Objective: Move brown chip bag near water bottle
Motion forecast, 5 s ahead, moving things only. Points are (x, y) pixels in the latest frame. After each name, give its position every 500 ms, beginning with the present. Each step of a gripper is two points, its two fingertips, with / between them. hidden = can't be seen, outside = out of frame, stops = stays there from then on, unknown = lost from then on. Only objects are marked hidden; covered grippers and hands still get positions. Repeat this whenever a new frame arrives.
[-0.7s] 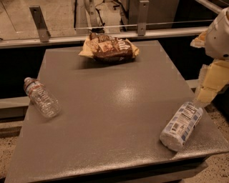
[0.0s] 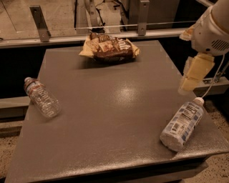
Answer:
brown chip bag: (109, 49) (109, 49) (109, 49) (109, 49) (109, 49) (109, 49) (109, 49) (109, 47) (101, 45) (89, 46) (80, 51)
robot gripper: (182, 93)/(180, 37) (157, 79)/(159, 29) (131, 65)/(137, 22) (123, 64)/(131, 24) (118, 65)/(127, 29) (116, 61)/(122, 37) (116, 54)/(120, 40) (118, 45)/(120, 38) (112, 40)/(113, 33) (101, 41)/(102, 33) (93, 45)/(94, 36)

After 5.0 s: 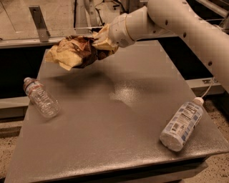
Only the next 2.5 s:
brown chip bag: (80, 51) (75, 57) (73, 63) (72, 67) stops
robot gripper: (93, 45)/(94, 36) (88, 51)/(90, 42) (85, 56)/(87, 47) (85, 62)/(87, 47) (88, 72)/(90, 38) (89, 78)/(92, 33)

